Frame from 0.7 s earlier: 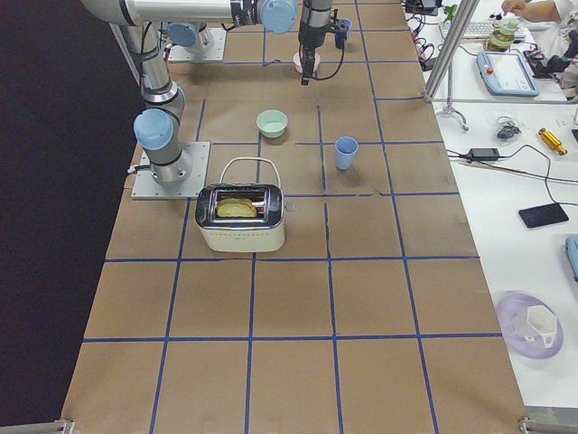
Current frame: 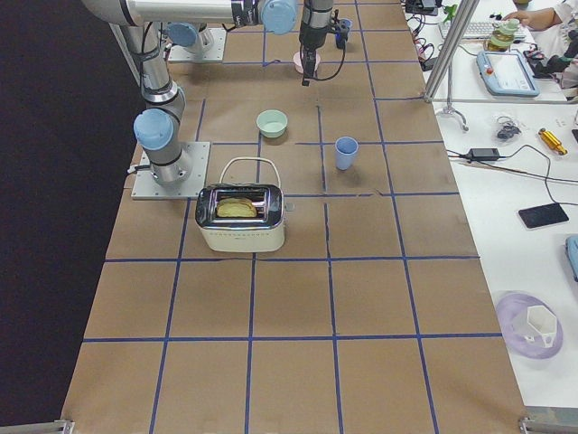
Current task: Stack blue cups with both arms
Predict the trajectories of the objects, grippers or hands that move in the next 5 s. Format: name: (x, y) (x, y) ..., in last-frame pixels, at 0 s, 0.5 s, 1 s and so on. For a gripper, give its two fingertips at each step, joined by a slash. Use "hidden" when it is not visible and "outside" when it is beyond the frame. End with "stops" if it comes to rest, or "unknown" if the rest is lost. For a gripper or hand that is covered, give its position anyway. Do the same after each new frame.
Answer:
blue cup: (346, 153) (346, 153) (346, 153) (346, 153) (346, 153) (345, 153) (343, 154) (342, 143) (342, 126) (342, 110) (343, 103)
blue cup: (342, 33) hidden hidden hidden hidden (343, 33) (346, 33) (346, 44) (345, 61) (343, 78) (344, 83)
left gripper: (305, 86)/(307, 80) (327, 110)/(328, 103) (349, 134)/(349, 126) (351, 148)/(350, 139) (349, 160)/(348, 150) (346, 167)/(346, 157) (342, 166)/(343, 157) (342, 153)/(342, 145) (344, 132)/(344, 125) (345, 111)/(346, 105) (347, 104)/(347, 98)

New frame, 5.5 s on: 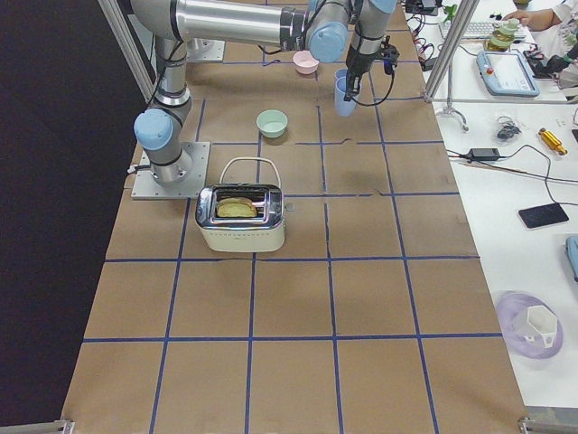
blue cup: (345, 99) (345, 82) (345, 64) (344, 54) (344, 59) (345, 68) (345, 74) stops
left gripper: (348, 100)/(349, 94) (346, 84)/(346, 78) (343, 67)/(344, 62) (340, 54)/(342, 49) (340, 59)/(342, 54) (342, 68)/(343, 63) (341, 75)/(342, 69) (335, 76)/(337, 69) (330, 77)/(332, 69) (323, 79)/(325, 71) (314, 82)/(316, 74)

